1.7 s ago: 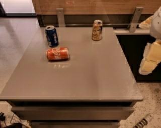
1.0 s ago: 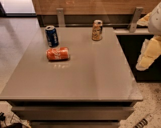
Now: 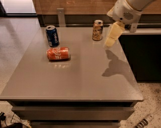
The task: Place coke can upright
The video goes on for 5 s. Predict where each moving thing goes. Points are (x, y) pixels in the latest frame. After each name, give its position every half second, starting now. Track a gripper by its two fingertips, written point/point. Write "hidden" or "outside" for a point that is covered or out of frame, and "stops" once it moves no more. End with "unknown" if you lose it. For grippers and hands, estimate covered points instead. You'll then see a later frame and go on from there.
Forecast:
robot gripper: (106, 48)/(108, 14) (90, 47)/(93, 15) (81, 47)/(84, 16) (76, 47)/(79, 18) (71, 47)/(74, 20) (66, 52)/(68, 27) (60, 57)/(63, 33) (57, 60)/(59, 39) (57, 60)/(58, 43) (57, 60)/(58, 47) (57, 60)/(58, 49)

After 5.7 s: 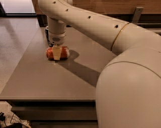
red Coca-Cola can: (58, 53) (59, 51) (62, 45) (65, 40) (66, 38) (64, 40) (61, 43) (57, 46) (55, 49) (59, 52) (60, 53)
robot gripper: (57, 60)/(58, 49) (58, 58)/(59, 47) (61, 52)/(63, 41) (63, 48)/(65, 36) (63, 44)/(66, 33) (60, 45)/(63, 35) (56, 48)/(60, 37) (51, 51)/(56, 40) (50, 55)/(55, 44) (53, 56)/(59, 47) (54, 57)/(60, 48)

